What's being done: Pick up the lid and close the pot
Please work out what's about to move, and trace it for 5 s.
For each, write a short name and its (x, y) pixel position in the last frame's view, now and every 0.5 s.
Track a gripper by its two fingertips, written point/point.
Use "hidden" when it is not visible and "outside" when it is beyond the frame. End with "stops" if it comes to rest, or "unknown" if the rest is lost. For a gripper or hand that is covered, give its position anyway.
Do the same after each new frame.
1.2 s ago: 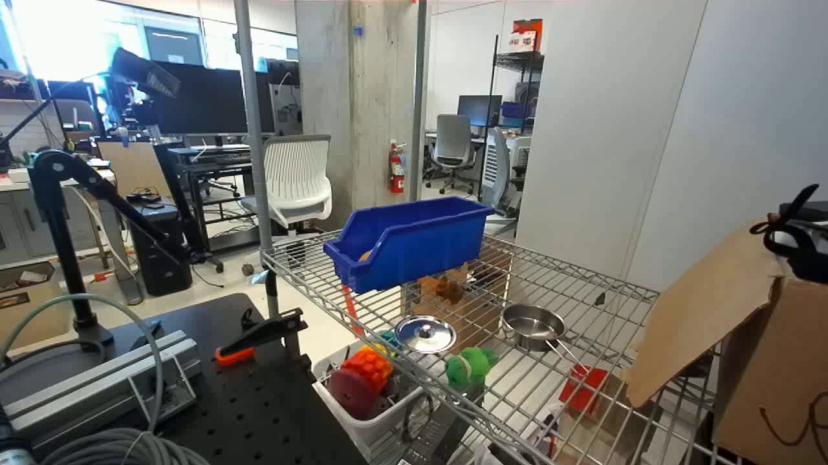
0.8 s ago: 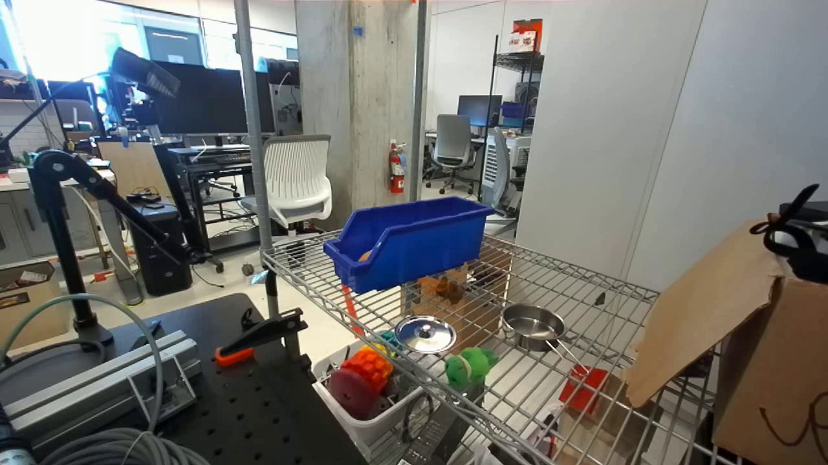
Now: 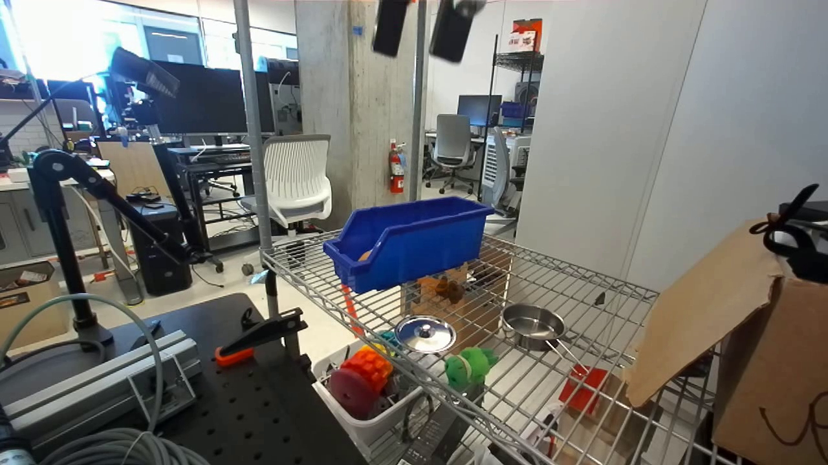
round silver pot lid: (426, 335) (426, 335) (426, 335) (426, 335) (426, 335) (453, 314) (484, 291) (508, 287) (523, 303) (532, 313) (535, 318)
gripper: (446, 61)/(388, 57) (426, 237)/(387, 216) (442, 309)/(407, 288) (452, 329)/(417, 308) (441, 335)/(419, 319) (436, 327)/(429, 322) (479, 294)/(473, 288) (521, 291)/(513, 285) (532, 310)/(525, 304) (546, 311)/(539, 305) (545, 317)/(538, 310)

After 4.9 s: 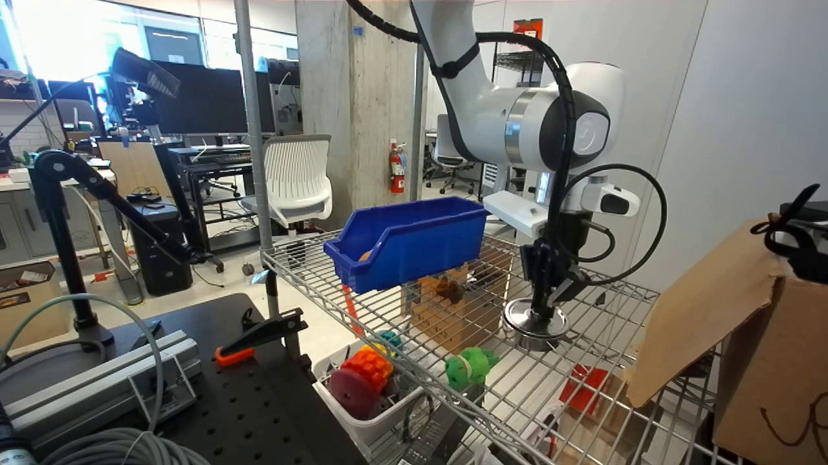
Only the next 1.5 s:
gripper: (545, 316)/(538, 310) (544, 317)/(537, 311) (545, 318)/(534, 309) (541, 294)/(514, 271)

